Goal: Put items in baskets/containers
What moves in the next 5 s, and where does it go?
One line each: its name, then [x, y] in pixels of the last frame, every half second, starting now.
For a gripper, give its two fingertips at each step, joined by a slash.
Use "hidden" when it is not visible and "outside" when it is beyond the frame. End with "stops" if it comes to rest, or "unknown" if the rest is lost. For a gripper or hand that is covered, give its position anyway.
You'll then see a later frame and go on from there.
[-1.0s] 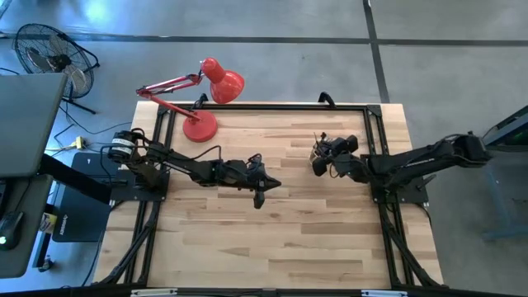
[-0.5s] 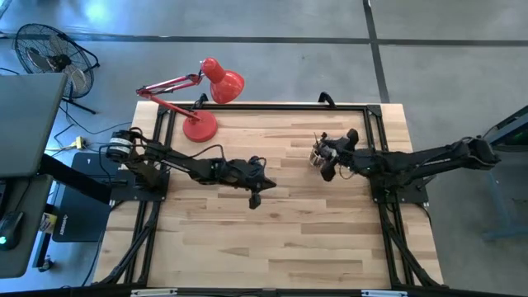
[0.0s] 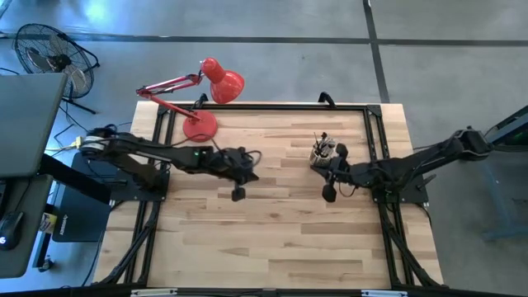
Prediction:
robot's left gripper: [260, 178]/[260, 178] [235, 172]/[235, 172] [221, 176]/[221, 176] [212, 177]/[212, 177] [209, 172]/[209, 172] stops
robot's right gripper: [310, 167]/[310, 167] [306, 181]/[306, 181] [306, 181]/[306, 181] [307, 182]/[307, 182] [307, 184]/[308, 184] [308, 184]/[308, 184] [310, 183]/[310, 183] [313, 179]/[313, 179] [320, 177]/[320, 177] [329, 180]/[329, 180] [335, 181]/[335, 181]

